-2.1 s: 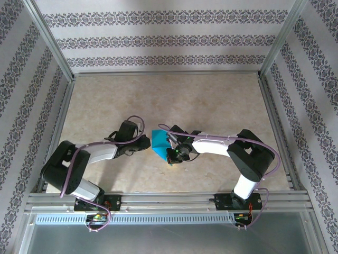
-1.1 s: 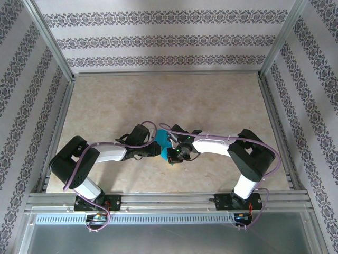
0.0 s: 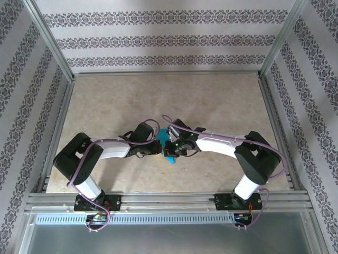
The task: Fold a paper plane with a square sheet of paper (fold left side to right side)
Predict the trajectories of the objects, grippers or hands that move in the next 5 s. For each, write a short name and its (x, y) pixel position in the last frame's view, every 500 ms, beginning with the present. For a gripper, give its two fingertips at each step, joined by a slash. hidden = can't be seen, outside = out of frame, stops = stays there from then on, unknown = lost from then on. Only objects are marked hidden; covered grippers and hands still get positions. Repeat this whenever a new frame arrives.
robot's left gripper: (161, 150)/(161, 150) (161, 150)/(161, 150) (161, 150)/(161, 150) (161, 149)/(162, 149) (162, 148)/(162, 148) (162, 148)/(162, 148) (162, 148)/(162, 148) (162, 148)/(162, 148) (162, 145)/(166, 145) (146, 141)/(154, 140) (147, 142)/(154, 138)
robot's right gripper: (165, 155)/(165, 155) (164, 156)/(164, 156) (165, 158)/(165, 158) (170, 160)/(170, 160) (180, 163)/(180, 163) (168, 154)/(168, 154) (167, 155)/(167, 155) (176, 162)/(176, 162) (180, 149)/(187, 150) (170, 143)/(176, 143) (172, 143)/(173, 143)

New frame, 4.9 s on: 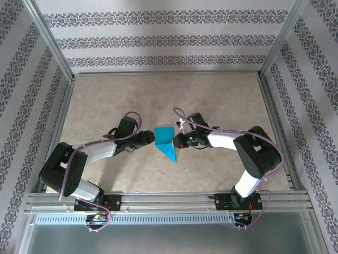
robot's left gripper: (147, 141)/(154, 138) (152, 140)/(159, 136) (158, 136)/(161, 134) (160, 133)/(162, 132) (163, 129)/(165, 128) (164, 130)/(165, 129) (162, 129)/(165, 127) (154, 128)/(157, 126) (152, 138)/(156, 136) (160, 142)/(163, 140) (164, 142)/(167, 140)
robot's right gripper: (172, 144)/(173, 144) (174, 140)/(174, 140) (175, 141)/(175, 141) (175, 141)/(183, 139) (170, 154)/(178, 149) (171, 153)/(175, 150) (173, 154)/(175, 152) stops

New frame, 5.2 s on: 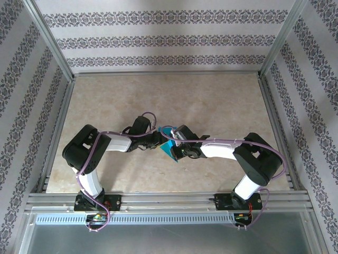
robot's right gripper: (173, 153)/(173, 152) (173, 153)/(174, 152) (172, 153)/(174, 152) (172, 152)/(175, 151) (173, 144)/(178, 143) (170, 154)/(175, 154) (173, 158)/(176, 158) stops

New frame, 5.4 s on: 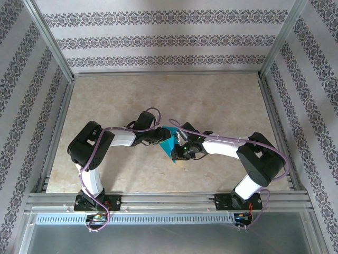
robot's right gripper: (173, 158)/(175, 158) (173, 157)/(174, 157) (173, 158)/(173, 158) (171, 150)/(176, 150) (173, 141)/(177, 142) (172, 143)/(174, 143) (172, 142)/(174, 143) (174, 143)/(174, 143) (176, 144)/(177, 144) stops

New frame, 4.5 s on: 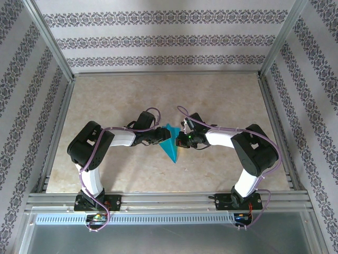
robot's left gripper: (166, 139)/(171, 137) (166, 139)/(170, 137) (168, 133)/(170, 132) (172, 133)/(172, 133) (170, 137)/(170, 137) stops
robot's right gripper: (176, 144)/(177, 144) (176, 144)/(177, 144) (175, 143)/(176, 143) (175, 143)/(175, 143) (175, 142)/(175, 142) (175, 142)/(175, 142) (179, 135)/(182, 136) (172, 150)/(172, 150) (171, 153)/(171, 153) (171, 156)/(172, 156) (172, 157)/(172, 157)

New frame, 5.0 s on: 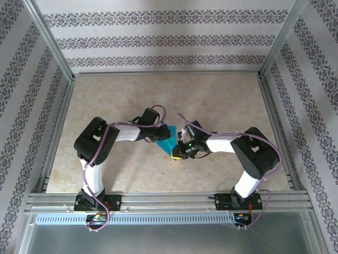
robot's left gripper: (170, 137)/(170, 137) (170, 137)/(170, 137) (170, 137)/(170, 137) (170, 137)/(170, 137) (170, 137)/(170, 137) (170, 137)/(170, 137) (170, 137)/(170, 137) (169, 135)/(169, 135) (169, 141)/(169, 141) (172, 144)/(172, 144) (173, 143)/(173, 143)

